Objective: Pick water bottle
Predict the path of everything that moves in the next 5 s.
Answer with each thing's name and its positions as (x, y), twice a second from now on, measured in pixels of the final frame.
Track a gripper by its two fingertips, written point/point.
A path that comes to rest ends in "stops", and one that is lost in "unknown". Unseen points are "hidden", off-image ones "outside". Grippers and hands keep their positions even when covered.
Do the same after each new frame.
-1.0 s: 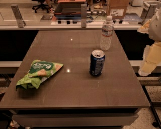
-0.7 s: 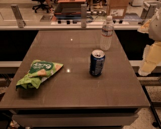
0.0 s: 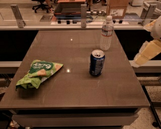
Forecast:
robot gripper: (134, 64)/(144, 27) (128, 60)/(142, 28) (121, 55)/(139, 29) (117, 51)/(137, 29) (115, 51)/(136, 29) (112, 48)/(132, 29) (107, 46)/(127, 29) (103, 45)/(121, 29) (99, 44)/(116, 29) (99, 39)/(109, 31) (99, 38)/(106, 31)

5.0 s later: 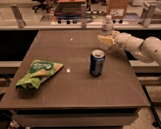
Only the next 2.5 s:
clear plastic water bottle: (106, 33) (106, 33) (105, 33) (107, 27) (109, 21) (110, 16)
robot gripper: (99, 38)/(106, 31) (99, 37)/(105, 31) (99, 37)/(104, 31) (100, 31)/(106, 25) (102, 26)/(107, 19) (103, 22)/(108, 15)

